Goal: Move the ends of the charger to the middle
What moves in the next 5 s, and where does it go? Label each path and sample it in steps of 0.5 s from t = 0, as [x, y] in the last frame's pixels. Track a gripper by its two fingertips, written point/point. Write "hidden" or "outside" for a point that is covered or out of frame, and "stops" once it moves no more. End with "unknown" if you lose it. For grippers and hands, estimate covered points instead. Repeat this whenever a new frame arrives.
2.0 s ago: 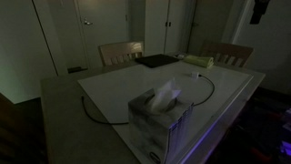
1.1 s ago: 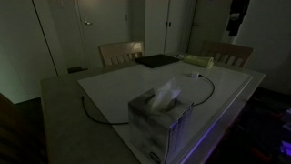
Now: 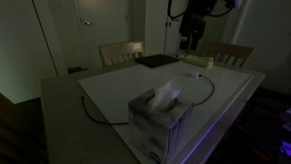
gripper: [192, 49]/[184, 49] [187, 46]/[177, 44] [168, 50]/[155, 51] [146, 66]/[131, 70] [141, 69]/[125, 73] [134, 77]/[115, 83] [115, 86]/[94, 94] [114, 88]/[92, 96] [111, 94]/[86, 101] [102, 95]/[76, 101] [98, 97]/[73, 104]

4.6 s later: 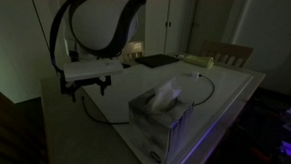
gripper: [101, 94]/[75, 100] [98, 97]/[73, 104] [95, 97]/[69, 101] [89, 102]/[63, 105] [85, 103]/[58, 105] [83, 101]/[62, 103] [91, 102]/[70, 106] [90, 104]/[76, 108] [82, 107]/[81, 107] [82, 106]/[82, 107] [81, 101]/[80, 102]

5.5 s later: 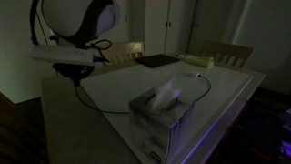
black charger cable with white plug: [150, 97] [154, 93] [155, 93] [162, 91] [165, 90] [166, 90] [171, 89] [173, 89] [174, 89] [176, 89] [177, 89]
gripper: [78, 85]/[77, 85] [90, 75]/[89, 75] [94, 75]/[94, 74] [115, 69]/[115, 69] [131, 68]/[130, 68] [131, 69]/[130, 69] [150, 65]/[150, 65] [159, 66]/[159, 66] [161, 69]/[160, 69] [169, 72]/[169, 72] [169, 73]/[169, 73]

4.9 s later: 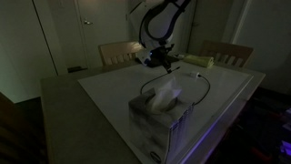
gripper: [170, 73]/[169, 73] [169, 75]/[169, 75] [168, 83]/[167, 82] [167, 82]/[167, 82] [163, 80]/[163, 80] [163, 82]/[163, 82] [163, 83]/[163, 82] [166, 81]/[166, 81] [167, 81]/[167, 81] [177, 81]/[177, 81] [185, 82]/[187, 82]

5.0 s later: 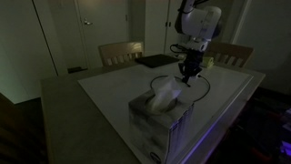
gripper: [185, 82]/[187, 82] [177, 83]/[186, 82] [180, 79]/[188, 75] [180, 80]/[188, 76] [180, 77]/[188, 72] [182, 73]/[188, 67] [183, 70]/[190, 65] [183, 70]/[190, 65] [188, 69]/[195, 65] [189, 69]/[196, 65] [192, 71]/[198, 68]

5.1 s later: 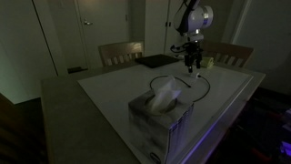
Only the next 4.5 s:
black charger cable with white plug: [181, 88] [181, 88] [181, 88] [181, 88] [181, 88] [180, 88] [178, 89] [178, 89] [173, 87] [168, 86]
gripper: [192, 72]/[199, 68] [192, 74]/[199, 71] [194, 76]/[201, 73] [197, 78]/[200, 76] [196, 78]/[198, 76] [191, 78]/[191, 75] [182, 79]/[181, 75] [182, 79]/[181, 75] [174, 75]/[171, 71] [159, 75]/[154, 72]

